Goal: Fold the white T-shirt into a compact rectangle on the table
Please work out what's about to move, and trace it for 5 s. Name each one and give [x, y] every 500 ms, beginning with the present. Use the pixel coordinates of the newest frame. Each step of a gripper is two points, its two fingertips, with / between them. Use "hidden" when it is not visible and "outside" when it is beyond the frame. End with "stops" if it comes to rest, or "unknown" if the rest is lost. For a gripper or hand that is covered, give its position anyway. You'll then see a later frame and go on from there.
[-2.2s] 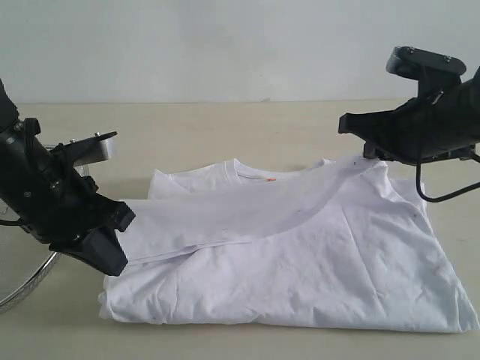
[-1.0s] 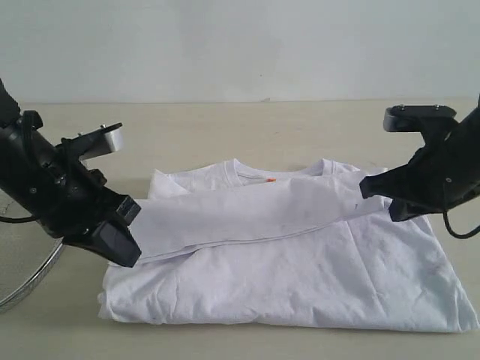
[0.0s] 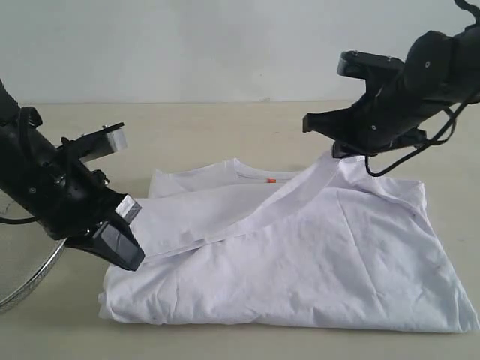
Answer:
robot's left gripper: [137, 266]/[140, 266] [138, 263]/[141, 263] [139, 259]/[142, 259] [139, 259]/[142, 259] [139, 258]/[142, 259] [139, 257]/[142, 257] [142, 255]/[145, 255] [144, 252]/[147, 252] [146, 252]/[149, 252] [135, 219]/[136, 221] [120, 214]/[135, 225]
robot's right gripper: [338, 154]/[338, 154] [368, 177]/[368, 177] [322, 185]/[323, 185] [339, 168]/[339, 168] [411, 157]/[411, 157] [397, 167]/[397, 167] [333, 207]/[334, 207] [295, 184]/[295, 184] [264, 129]/[265, 129] [280, 126]/[280, 126] [323, 173]/[323, 173]

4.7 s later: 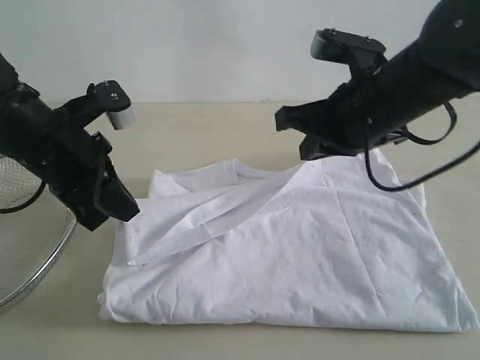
robot's left gripper: [133, 213]/[134, 216] [112, 232]/[148, 234] [127, 248]/[164, 242] [132, 244]/[166, 238] [152, 236]/[155, 235] [160, 179]/[163, 179] [142, 161]/[145, 160] [138, 167]/[145, 165] [120, 165]/[147, 156] [171, 165]/[173, 165] [234, 207]/[236, 208]
robot's right gripper: [301, 153]/[301, 153] [324, 175]/[325, 175] [324, 176]/[325, 176] [324, 175]/[325, 175] [324, 176]/[325, 176] [324, 176]/[325, 176] [328, 189]/[328, 189] [330, 195]/[330, 195] [329, 201]/[329, 201] [329, 197]/[330, 197] [330, 197]/[330, 197]

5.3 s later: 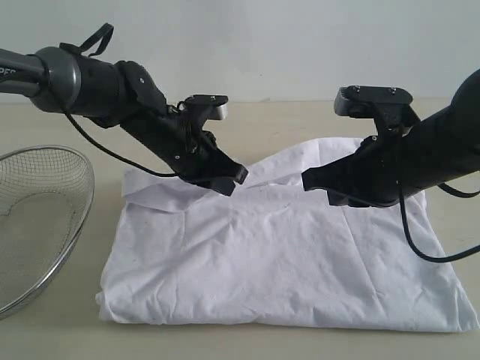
robot's left gripper: [230, 191]/[232, 192] [210, 176]/[213, 176] [210, 148]/[212, 149] [205, 211]/[207, 212] [213, 199]/[215, 201] [197, 206]/[199, 208] [194, 169]/[196, 170] [184, 136]/[186, 138] [186, 166]/[188, 167] [173, 277]/[176, 278] [171, 290]/[174, 291]
robot's right gripper: [329, 197]/[330, 197] [329, 198]/[329, 198] [329, 200]/[329, 200] [329, 199]/[329, 199] [329, 199]/[329, 199] [329, 199]/[329, 199] [329, 200]/[329, 200] [334, 194]/[334, 194] [382, 206]/[382, 206] [390, 273]/[390, 273] [386, 276]/[386, 276]

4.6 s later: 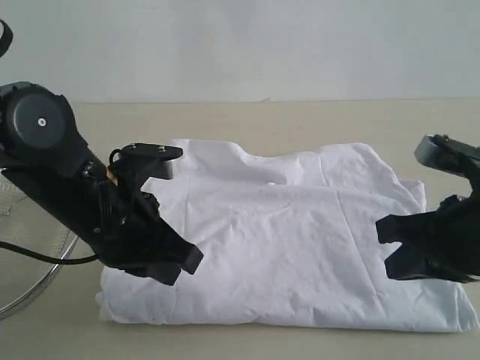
white T-shirt: [282, 239] [282, 239] [282, 239] [281, 240] [281, 241] [281, 241] [281, 241] [281, 241] [281, 242] [283, 246] [285, 251]
robot's left gripper: [173, 277]/[176, 279] [168, 299]/[171, 300] [144, 333]/[147, 335] [150, 286]/[153, 288] [117, 303]/[120, 305] [89, 340]/[92, 342] [119, 270]/[122, 272] [157, 275]/[160, 276] [146, 290]/[149, 292] [126, 314]/[128, 316] [138, 263]/[141, 265]
robot's right gripper: [386, 270]/[387, 270] [386, 282]/[386, 282] [386, 285]/[386, 285] [385, 285]/[386, 285] [385, 285]/[385, 285] [389, 275]/[389, 275] [388, 227]/[413, 232] [399, 270]/[399, 270] [403, 306]/[403, 306] [416, 330]/[416, 330] [445, 244]/[451, 248]

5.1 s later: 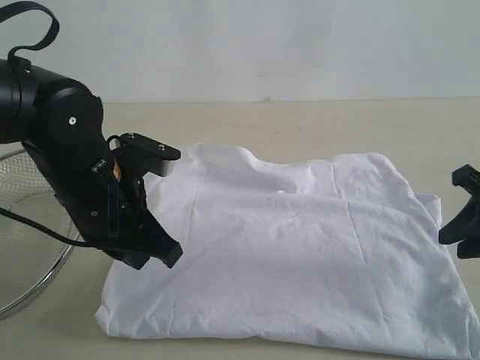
white T-shirt: [285, 252] [285, 252] [285, 252] [285, 252] [285, 252] [283, 252] [279, 252] [267, 238] [230, 239] [199, 240] [195, 244]
robot's left gripper: [138, 263]/[141, 265] [135, 268]/[138, 270] [135, 268]/[138, 270] [135, 268]/[138, 270] [138, 270]/[141, 272] [140, 269]/[143, 270] [141, 269]/[144, 270] [122, 223]/[125, 224] [80, 198]/[84, 200] [67, 201]/[71, 203] [63, 205]/[66, 207]
robot's right gripper: [439, 241]/[455, 253] [448, 238]/[476, 263] [440, 244]/[469, 265] [440, 253]/[469, 274] [410, 261]/[437, 281] [408, 268]/[422, 278] [405, 270]/[405, 270] [388, 212]/[389, 213] [255, 176]/[256, 176] [184, 188]/[185, 188] [143, 212]/[144, 213]

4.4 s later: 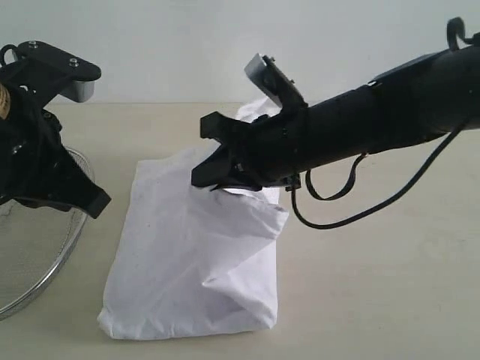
white T-shirt: [199, 239] [195, 243] [191, 247] [187, 250] [187, 250] [175, 252] stops
robot's left gripper: [67, 202]/[71, 203] [63, 205]/[66, 207] [62, 205]/[66, 208] [62, 205]/[66, 208] [62, 205]/[66, 208] [61, 205]/[65, 207] [75, 201]/[78, 203] [130, 225]/[133, 227] [123, 203]/[125, 205] [111, 196]/[113, 198] [109, 189]/[112, 191]
robot's right gripper: [193, 181]/[194, 181] [147, 205]/[148, 205] [140, 228]/[141, 228] [112, 227]/[153, 236] [124, 231]/[165, 236] [156, 190]/[187, 195] [243, 211]/[243, 211] [240, 236]/[240, 236] [232, 286]/[232, 286] [238, 290]/[238, 290] [237, 295]/[237, 295]

